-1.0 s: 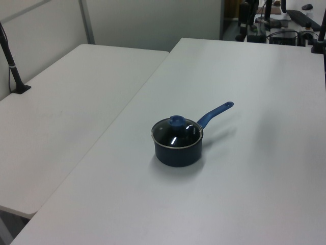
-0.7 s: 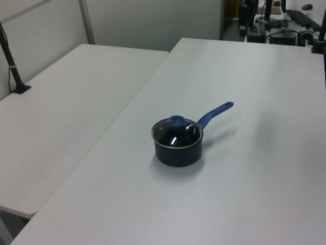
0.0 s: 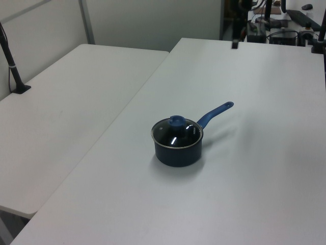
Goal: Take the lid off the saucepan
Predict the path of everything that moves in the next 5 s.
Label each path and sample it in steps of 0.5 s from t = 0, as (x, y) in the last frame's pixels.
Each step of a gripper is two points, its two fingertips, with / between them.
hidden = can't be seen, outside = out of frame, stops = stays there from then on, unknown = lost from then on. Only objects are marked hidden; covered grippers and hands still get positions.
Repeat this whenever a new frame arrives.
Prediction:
glass lid with blue knob: (177, 132) (177, 132) (177, 132) (177, 132) (177, 132) (175, 134) (183, 109) (249, 72) (267, 81) (259, 94) (254, 96)
gripper: (237, 38)/(236, 48) (195, 75)/(185, 86) (177, 112)/(164, 125) (177, 116)/(165, 130) (177, 113)/(165, 128) (177, 121)/(169, 131) (183, 100)/(176, 110) (243, 59)/(245, 68) (265, 70)/(268, 77) (255, 88)/(257, 95) (251, 56)/(248, 68)

